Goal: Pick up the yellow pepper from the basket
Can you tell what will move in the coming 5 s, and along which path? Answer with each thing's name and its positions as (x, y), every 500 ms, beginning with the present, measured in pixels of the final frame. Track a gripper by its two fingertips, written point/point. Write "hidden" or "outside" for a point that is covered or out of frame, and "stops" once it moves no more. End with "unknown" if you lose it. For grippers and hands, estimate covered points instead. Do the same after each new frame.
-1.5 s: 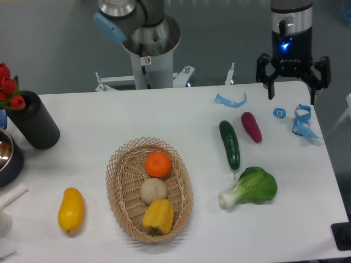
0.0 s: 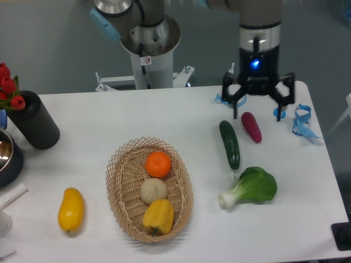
yellow bell pepper: (159, 217) (159, 217) (159, 217) (159, 217) (159, 217) (159, 217) (158, 218) (158, 218) (159, 218) (161, 218) (178, 213)
gripper: (278, 118)/(239, 116) (223, 149)/(185, 146) (195, 180)/(160, 181) (176, 205)/(143, 204) (170, 209)/(138, 206) (169, 212)/(138, 209) (172, 213)/(142, 210) (172, 214)/(142, 210) (170, 215)/(151, 213) (168, 215)/(153, 213) (185, 211)/(170, 208)

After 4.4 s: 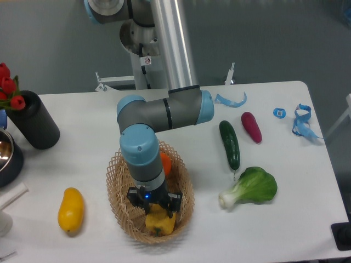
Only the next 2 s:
yellow bell pepper: (160, 219) (171, 215) (202, 201) (230, 178) (259, 155)
gripper: (168, 215)/(153, 213) (178, 212)/(163, 210) (213, 197)/(196, 195) (251, 165)/(234, 162) (276, 144)/(258, 140)

